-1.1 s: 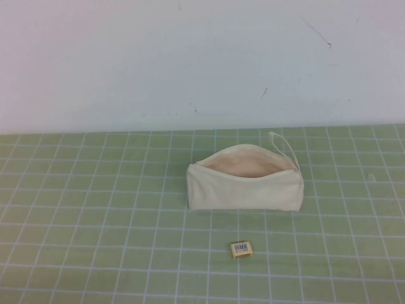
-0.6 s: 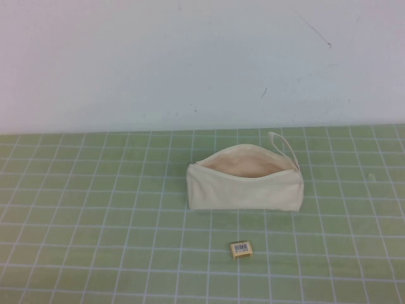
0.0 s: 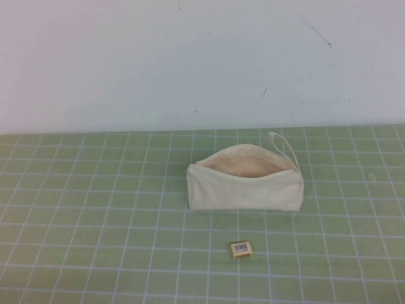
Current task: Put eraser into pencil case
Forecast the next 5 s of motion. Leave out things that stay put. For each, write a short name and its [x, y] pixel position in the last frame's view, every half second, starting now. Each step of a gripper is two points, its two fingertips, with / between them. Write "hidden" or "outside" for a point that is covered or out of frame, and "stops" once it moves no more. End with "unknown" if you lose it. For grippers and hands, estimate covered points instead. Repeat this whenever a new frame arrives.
robot's right gripper: outside outside outside [387, 247]/[387, 247] [293, 245]/[293, 245] [256, 270]/[251, 244] [242, 261]/[238, 239] [243, 263]/[240, 249] [232, 197]/[234, 185] [239, 154]/[245, 145] [246, 144]/[252, 137]

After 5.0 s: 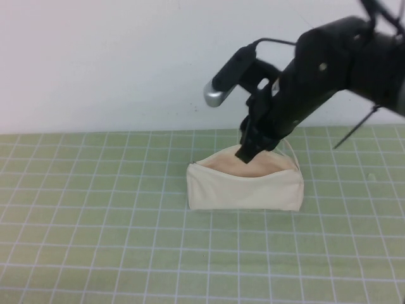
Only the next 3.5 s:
robot's right gripper: [246, 144]/[252, 137] [317, 165]/[317, 165] outside outside outside outside stops

